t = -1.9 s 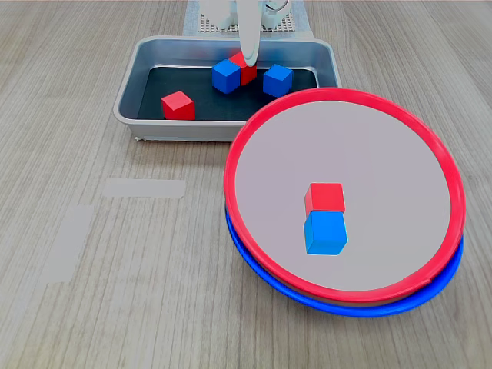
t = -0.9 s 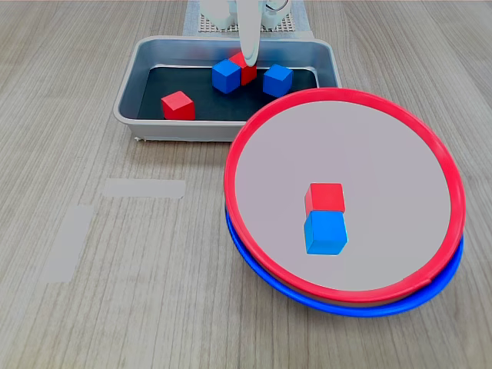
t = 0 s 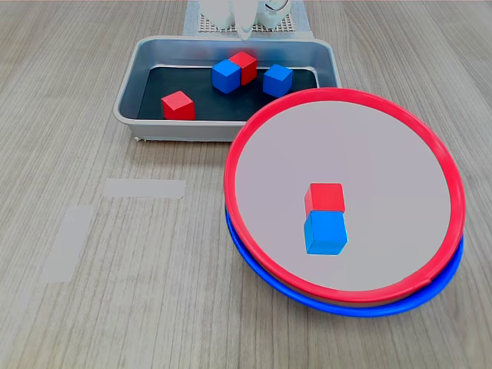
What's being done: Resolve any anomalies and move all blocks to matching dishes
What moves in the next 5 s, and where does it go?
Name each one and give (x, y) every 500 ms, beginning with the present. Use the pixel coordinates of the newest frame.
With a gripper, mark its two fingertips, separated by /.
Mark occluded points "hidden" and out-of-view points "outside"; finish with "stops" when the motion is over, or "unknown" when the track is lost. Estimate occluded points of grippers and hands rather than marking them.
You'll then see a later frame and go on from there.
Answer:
red-rimmed bowl: (344, 195) (344, 195) (344, 196) (344, 197) (387, 172) (351, 193) (320, 216) (327, 214) (327, 214) (327, 214) (328, 210)
red cube: (324, 203) (324, 203) (324, 203) (324, 204) (367, 186) (335, 213) (329, 222) (351, 211) (352, 212) (353, 212) (372, 208)
blue cube: (325, 233) (325, 233) (325, 233) (326, 234) (385, 215) (351, 241) (334, 254) (356, 244) (356, 245) (356, 245) (367, 242)
white gripper: (244, 38)/(245, 32) (282, 63)/(305, 62) (305, 93)/(327, 101) (310, 109)/(329, 121) (313, 93)/(333, 100) (265, 64)/(275, 65) (211, 69)/(224, 64) (215, 117)/(256, 113) (229, 145)/(274, 145) (234, 148)/(262, 154) (246, 133)/(265, 141)

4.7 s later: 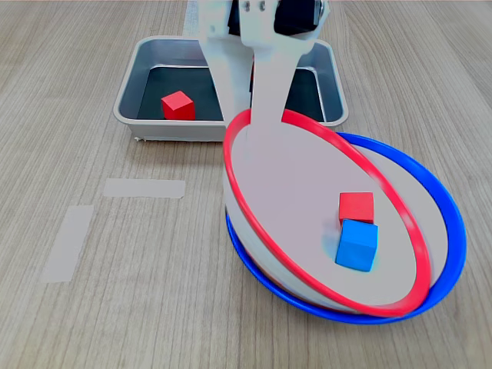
red-rimmed bowl: (326, 214) (329, 207) (310, 152) (111, 108) (75, 184) (88, 210) (102, 227) (107, 219) stops
red cube: (356, 212) (383, 205) (347, 162) (172, 123) (130, 191) (140, 215) (152, 230) (155, 225) stops
blue cube: (357, 245) (374, 239) (336, 196) (137, 145) (102, 212) (114, 237) (127, 254) (130, 248) stops
white gripper: (239, 144)/(263, 151) (250, 125)/(267, 135) (248, 83)/(257, 89) (138, 51)/(129, 54) (114, 114)/(100, 123) (124, 136)/(111, 147) (135, 149)/(124, 162) (142, 141)/(134, 156) (132, 121)/(137, 132) (130, 131)/(155, 137) (134, 171)/(174, 178)

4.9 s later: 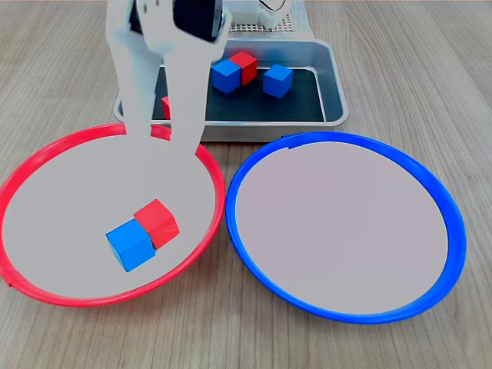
blue cube: (131, 245) (131, 245) (125, 237) (244, 168) (296, 175) (322, 206) (348, 236) (354, 242) (354, 242) (354, 242) (359, 236)
blue cube: (278, 81) (278, 81) (278, 81) (278, 81) (278, 81) (278, 81) (278, 81) (278, 81) (295, 79) (335, 200) (327, 225)
white gripper: (139, 160)/(181, 163) (111, 214)/(144, 239) (111, 222)/(127, 259) (222, 175)/(252, 191) (250, 136)/(287, 145) (252, 102)/(291, 110) (253, 68)/(295, 75) (261, 81)/(297, 88) (278, 85)/(307, 92) (309, 203)/(350, 215) (235, 133)/(273, 145)

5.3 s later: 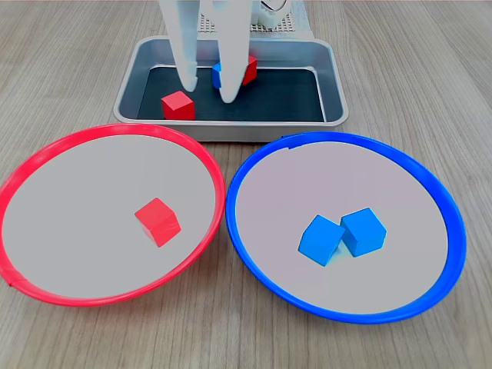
red cube: (178, 108) (178, 108) (176, 107) (182, 106) (141, 200) (127, 248) (132, 248) stops
blue cube: (226, 76) (226, 76) (226, 76) (226, 76) (226, 76) (226, 76) (226, 76) (220, 75) (255, 113) (318, 177) (320, 192)
white gripper: (190, 91)/(228, 102) (156, 88)/(191, 101) (161, 108)/(188, 118) (176, 112)/(177, 126) (132, 162)/(120, 180) (145, 113)/(157, 131) (192, 59)/(227, 76) (206, 67)/(234, 81) (240, 107)/(268, 118) (297, 163)/(337, 171) (271, 129)/(307, 138)

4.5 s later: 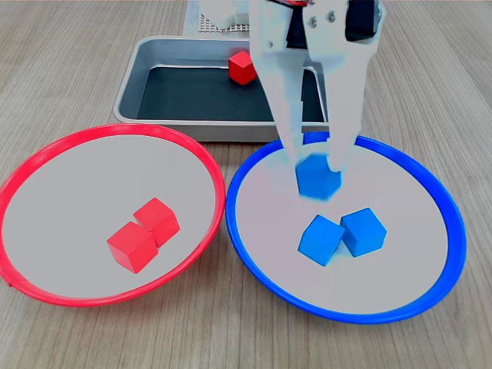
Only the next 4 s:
blue cube: (321, 241) (320, 245) (320, 249) stops
blue cube: (318, 177) (320, 192) (322, 207) (324, 219) stops
red cube: (243, 68) (242, 68) (240, 67) (230, 78) (183, 136) (136, 194) (98, 241) stops
white gripper: (297, 163)/(337, 171) (271, 129)/(307, 138) (245, 95)/(276, 105) (216, 74)/(241, 86) (176, 104)/(188, 118) (136, 134)/(134, 151) (118, 148)/(106, 165) (188, 100)/(180, 104) (243, 62)/(240, 56)

